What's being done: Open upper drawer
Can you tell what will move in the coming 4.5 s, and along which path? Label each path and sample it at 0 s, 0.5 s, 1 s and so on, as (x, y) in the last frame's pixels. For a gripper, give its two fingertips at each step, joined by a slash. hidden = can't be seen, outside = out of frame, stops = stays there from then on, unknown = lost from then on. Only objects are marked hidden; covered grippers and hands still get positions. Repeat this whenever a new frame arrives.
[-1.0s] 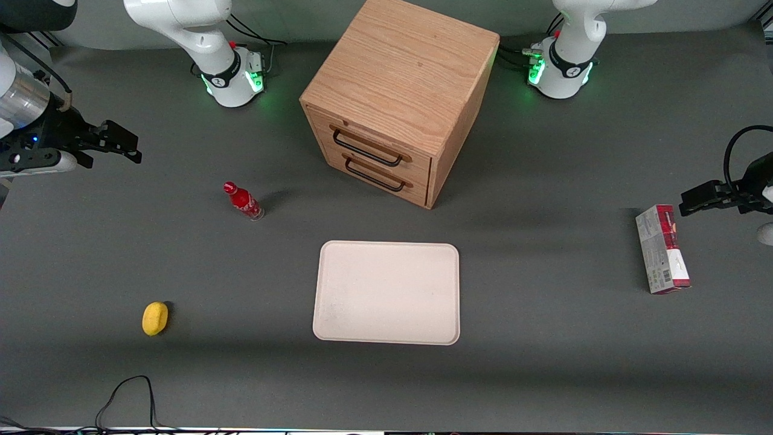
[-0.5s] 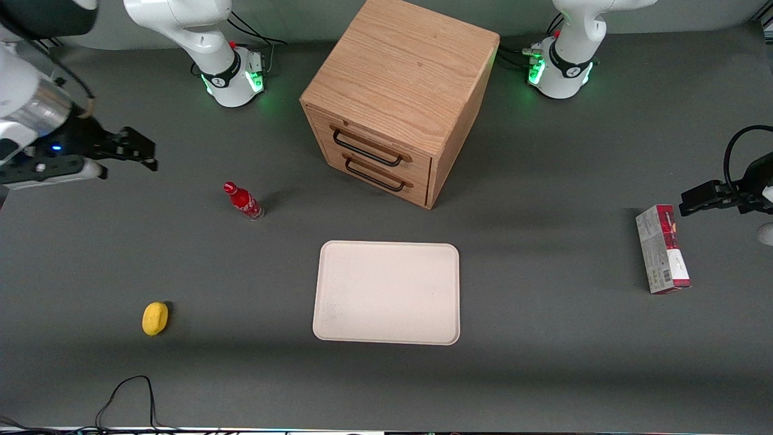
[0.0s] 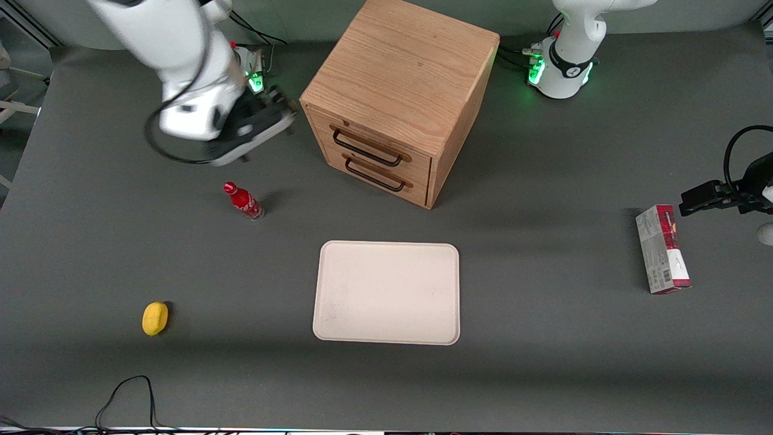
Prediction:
wooden upper drawer with black handle: (390, 108) (390, 108) (390, 108) (390, 108) (390, 109) (371, 142) (347, 182) stops
gripper: (248, 156)/(289, 131) (321, 141)/(347, 106) (339, 174)/(359, 140) (352, 178)/(371, 144) (349, 187)/(367, 154) (326, 229)/(343, 195) (295, 271)/(313, 236) (283, 274)/(304, 236) (192, 231)/(234, 206) (114, 170)/(160, 166)

